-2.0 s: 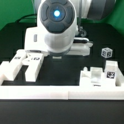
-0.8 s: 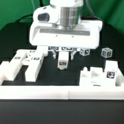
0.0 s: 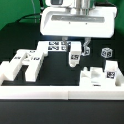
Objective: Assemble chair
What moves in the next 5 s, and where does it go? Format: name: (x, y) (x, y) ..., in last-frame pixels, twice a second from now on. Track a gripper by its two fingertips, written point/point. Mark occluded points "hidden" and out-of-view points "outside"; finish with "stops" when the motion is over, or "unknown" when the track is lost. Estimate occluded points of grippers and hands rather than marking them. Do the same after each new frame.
white chair leg: (75, 54) (80, 55) (85, 55) (90, 56) (91, 60) (89, 65) (89, 67) (89, 69) (89, 71) (90, 71) (92, 72)
white chair seat: (97, 80) (97, 80) (97, 80) (97, 80) (97, 80) (97, 80) (98, 80) (98, 80) (98, 80) (99, 81) (100, 81)
white chair leg: (111, 74) (111, 74) (111, 74) (111, 74) (111, 74) (111, 74) (111, 74) (111, 74) (111, 74) (112, 75) (114, 75)
gripper: (70, 52)/(80, 52) (75, 50)/(85, 50) (84, 47)/(95, 47) (85, 52)/(97, 52) (86, 56)/(97, 56) (84, 59)/(95, 60) (84, 61)/(95, 62) (84, 64)/(94, 64) (84, 66)/(95, 66) (85, 67)/(96, 67) (88, 67)/(99, 68)

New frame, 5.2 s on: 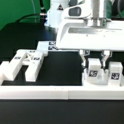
white chair leg: (93, 72) (88, 72) (88, 72) (87, 72) stops
white chair seat: (101, 81) (96, 81) stops
white chair leg: (115, 75) (111, 75) stops
gripper: (88, 67)/(99, 68) (84, 67)/(95, 68) (82, 67)/(95, 68) (76, 67)/(99, 68) (77, 58)/(101, 59) (74, 61)/(98, 61) (74, 60)/(98, 60) (75, 61)/(98, 61) (77, 62)/(100, 62) (75, 63)/(99, 63) (73, 65)/(97, 65)

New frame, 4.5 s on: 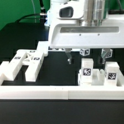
white chair leg: (87, 72) (86, 72) (85, 72) (84, 72) (86, 72) (89, 72) stops
white chair seat: (97, 81) (97, 81) (97, 81) (96, 81) (97, 81) (100, 81) stops
white chair leg: (111, 75) (111, 75) (111, 75) (110, 75) (111, 75) (114, 74) (115, 74) (115, 74) (115, 74) (115, 74) (114, 74)
gripper: (75, 63)/(99, 63) (73, 65)/(97, 65) (79, 66)/(90, 66) (79, 65)/(90, 66) (83, 64)/(93, 67) (86, 64)/(93, 68) (86, 63)/(96, 69) (80, 63)/(99, 69) (78, 64)/(101, 68) (77, 65)/(101, 66) (83, 66)/(95, 66)

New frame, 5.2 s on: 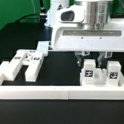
white chair leg: (89, 72) (90, 72) (91, 72) (92, 72) (92, 72) (92, 72) (92, 72) (92, 72) (92, 72) (91, 72) (90, 73)
white chair seat: (99, 80) (100, 80) (102, 80) (102, 80) (102, 80) (102, 80) (102, 80) (102, 80) (102, 80) (101, 80) (100, 80)
white chair leg: (113, 74) (114, 74) (116, 74) (116, 74) (116, 74) (116, 74) (116, 74) (116, 74) (116, 74) (115, 74) (114, 74)
gripper: (84, 66)/(94, 66) (84, 65)/(95, 67) (88, 65)/(96, 68) (92, 64)/(96, 68) (93, 63)/(98, 69) (88, 62)/(103, 70) (83, 64)/(105, 69) (80, 65)/(104, 67) (77, 67)/(100, 66) (83, 67)/(94, 66) (84, 66)/(95, 67)

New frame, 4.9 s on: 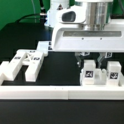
white chair seat: (99, 81) (101, 80) (102, 80) (102, 80) (102, 80) (100, 80) (99, 80) (99, 80) (100, 80) (101, 80) (102, 80)
white chair leg: (113, 74) (116, 73) (116, 73) (116, 74) (116, 74) (114, 74) (113, 74) (112, 74) (114, 74) (116, 73) (116, 73)
gripper: (84, 67)/(94, 67) (88, 65)/(98, 68) (90, 65)/(97, 68) (90, 64)/(97, 69) (83, 63)/(103, 70) (80, 65)/(103, 68) (77, 67)/(99, 67) (83, 67)/(93, 67) (83, 66)/(94, 68) (88, 66)/(97, 68) (89, 65)/(95, 69)

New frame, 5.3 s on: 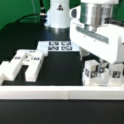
gripper: (87, 64)/(97, 70) (81, 64)/(101, 71) (79, 65)/(102, 69) (79, 68)/(102, 68) (82, 68)/(102, 68) (87, 68)/(97, 68) (88, 67)/(98, 69) (88, 66)/(98, 69) (90, 66)/(97, 70) (90, 66)/(96, 70) (84, 64)/(102, 72)

